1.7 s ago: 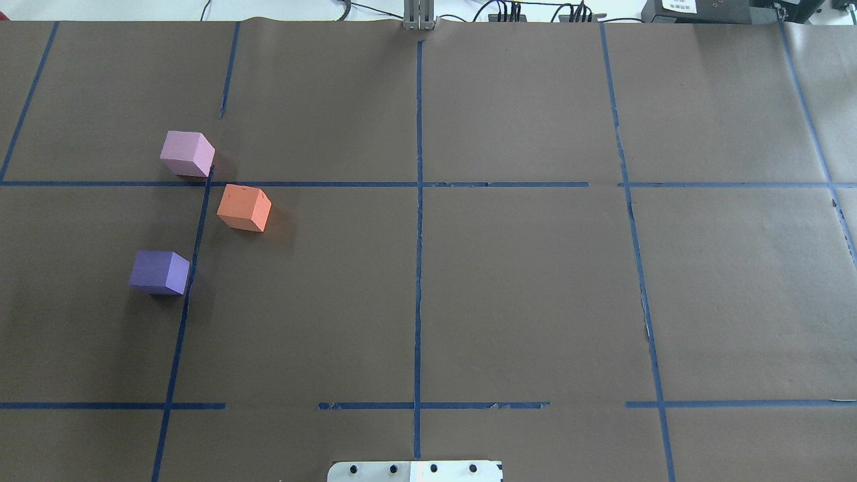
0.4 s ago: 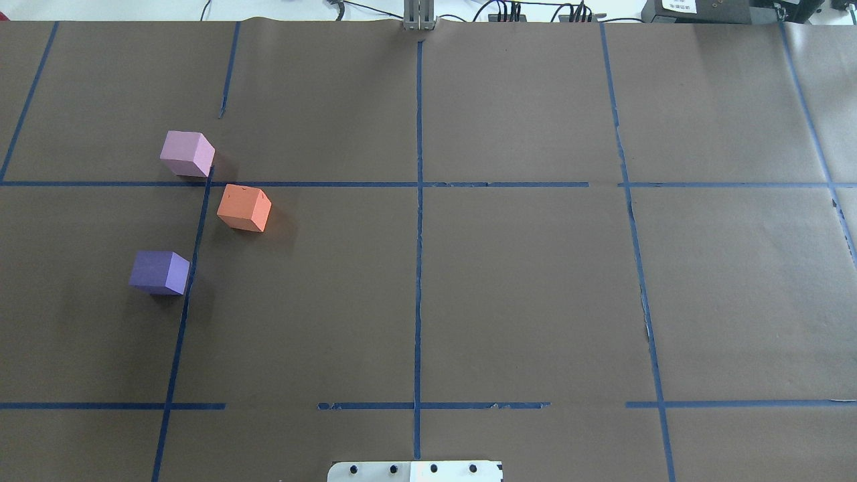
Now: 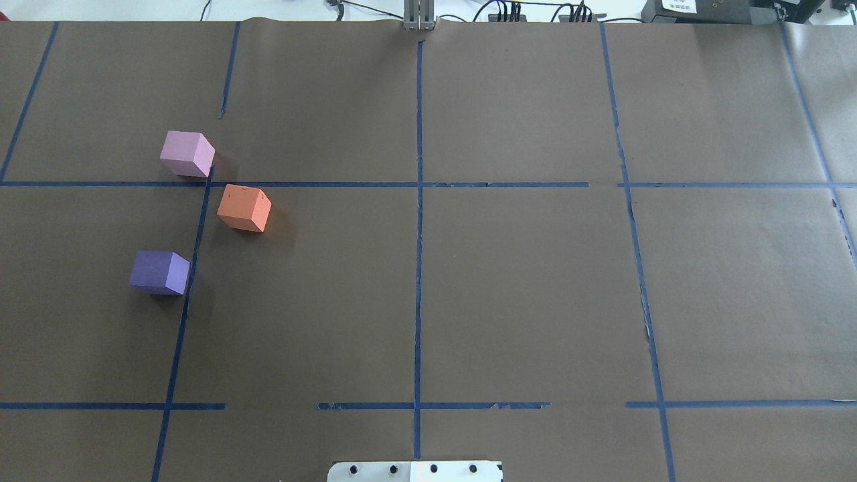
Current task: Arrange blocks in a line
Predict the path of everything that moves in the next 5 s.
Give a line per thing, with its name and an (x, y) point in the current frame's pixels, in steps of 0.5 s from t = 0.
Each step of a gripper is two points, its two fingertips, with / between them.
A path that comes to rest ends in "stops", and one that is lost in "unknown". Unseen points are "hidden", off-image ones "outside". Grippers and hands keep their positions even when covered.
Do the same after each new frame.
orange block: (244, 208) (244, 208) (244, 208) (244, 208) (244, 208) (244, 208) (244, 208) (231, 192) (197, 171) (158, 182) (145, 195)
robot's left gripper: outside (71, 136)/(123, 141) (170, 163)/(220, 170) (191, 184)/(240, 192) (207, 197)/(253, 205) (216, 199)/(261, 207) (224, 207)/(264, 214) (233, 202)/(262, 207) (186, 170)/(217, 173) (133, 183)/(165, 186) (130, 195)/(161, 198)

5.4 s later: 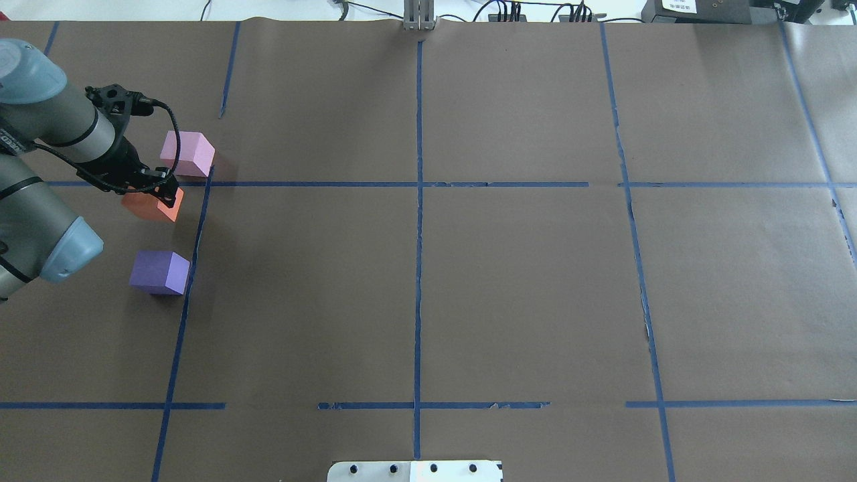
orange block: (153, 201) (159, 204) (165, 208) stops
robot's left gripper: (140, 199)/(170, 203) (153, 207)/(182, 212) (154, 210)/(183, 214) (155, 212)/(183, 216) (154, 212)/(184, 216) (148, 210)/(188, 215) (144, 205)/(189, 211) (133, 186)/(181, 192) (126, 173)/(176, 178) (114, 144)/(167, 147) outside/(38, 104)

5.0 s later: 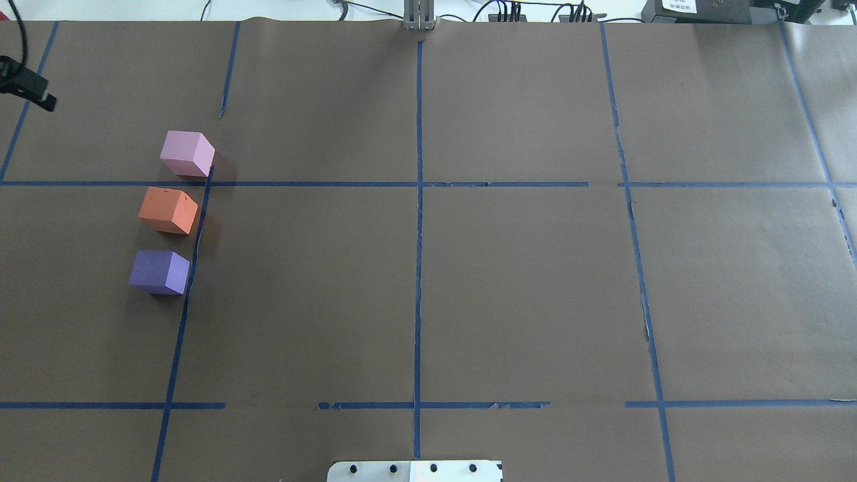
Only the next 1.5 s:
robot's left gripper: outside/(52, 106) outside outside outside

